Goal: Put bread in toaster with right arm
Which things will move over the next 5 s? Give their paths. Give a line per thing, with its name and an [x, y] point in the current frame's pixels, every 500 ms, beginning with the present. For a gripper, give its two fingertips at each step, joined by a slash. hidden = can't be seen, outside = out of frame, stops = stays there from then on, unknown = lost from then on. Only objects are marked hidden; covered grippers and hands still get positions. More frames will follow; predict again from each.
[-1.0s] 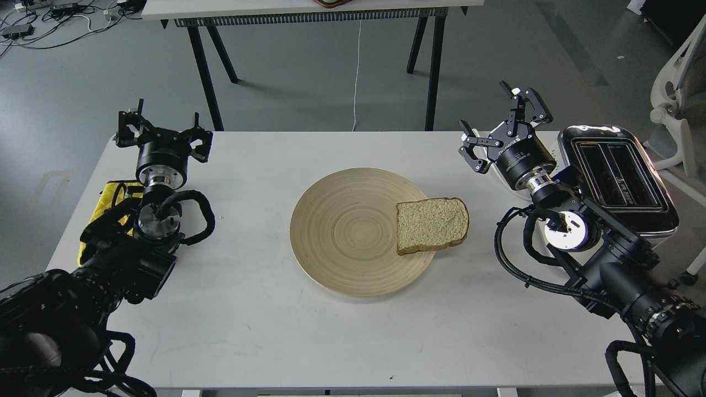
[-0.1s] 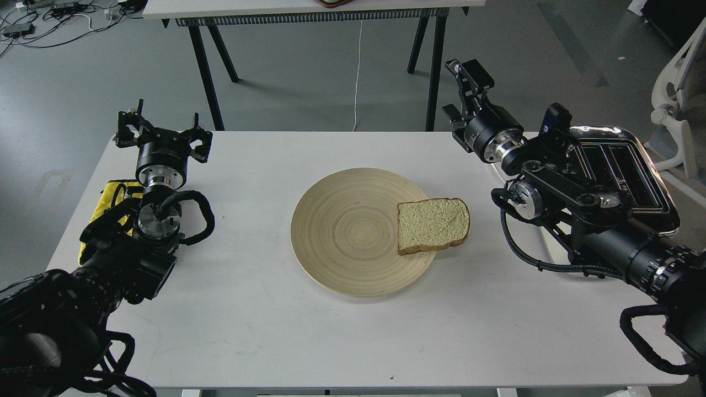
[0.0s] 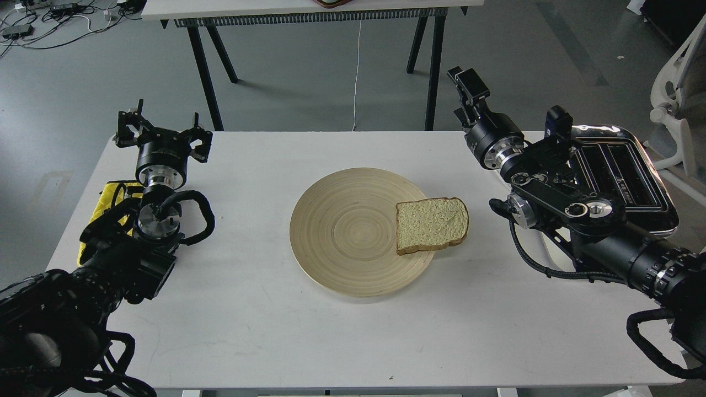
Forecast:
slice of bread: [431, 225] [431, 225] [431, 225] [431, 225] [430, 215] [477, 79] [564, 101] [653, 127] [632, 148] [626, 154] [631, 154]
robot's right gripper: [459, 68]/[464, 104] [475, 138]/[485, 169] [465, 191]/[478, 218] [453, 205]/[458, 215] [454, 198]/[454, 198] [512, 51]/[512, 52] outside [688, 92]/[688, 92] [659, 114]/[659, 114] [652, 123]/[653, 123] [661, 119]/[662, 120]

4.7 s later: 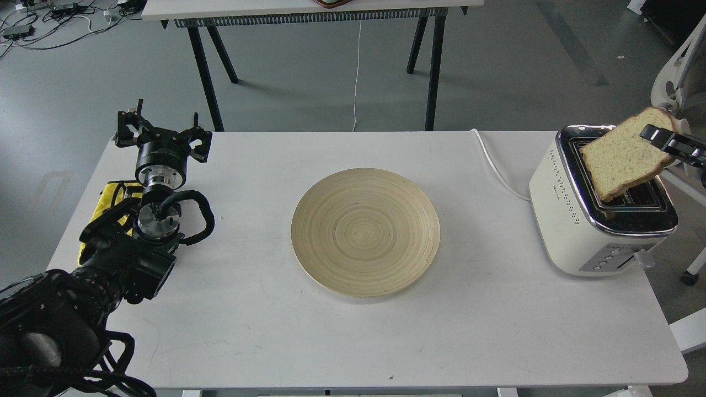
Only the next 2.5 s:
slice of bread: [628, 153] [633, 155] [627, 161] [597, 176] stops
robot's right gripper: [654, 121]/[655, 122] [666, 118]/[666, 118] [634, 122]/[656, 131] [617, 75]/[642, 99] [538, 18]/[505, 68] [503, 86]/[463, 117]

